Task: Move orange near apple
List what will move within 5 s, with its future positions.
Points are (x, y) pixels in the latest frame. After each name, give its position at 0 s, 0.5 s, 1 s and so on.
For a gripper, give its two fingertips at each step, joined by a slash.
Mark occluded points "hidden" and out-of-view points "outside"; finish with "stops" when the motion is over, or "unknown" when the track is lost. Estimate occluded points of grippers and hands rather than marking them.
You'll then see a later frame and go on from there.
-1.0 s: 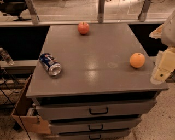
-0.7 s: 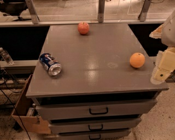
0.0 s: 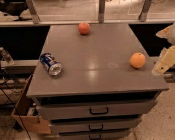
orange: (137, 60) (137, 60) (137, 60) (137, 59) (136, 57) (138, 50) (140, 44) (135, 40) (119, 31) (100, 29) (91, 30)
robot gripper: (155, 73)/(157, 35) (150, 71)/(157, 39) (143, 72)/(152, 45) (137, 70)/(146, 49) (133, 65)/(140, 50) (133, 56)/(137, 45) (135, 50)/(139, 39) (130, 45)/(134, 35) (114, 36)/(118, 27) (95, 34)/(99, 25) (87, 34)/(91, 26)

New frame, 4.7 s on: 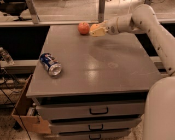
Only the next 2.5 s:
orange: (95, 30) (89, 30) (87, 31) (87, 31) (87, 33) (87, 33)
robot gripper: (91, 34)/(95, 26) (85, 34)/(89, 27) (83, 34)/(87, 27) (82, 35)/(88, 27) (80, 38)/(92, 25) (89, 36)/(100, 22)

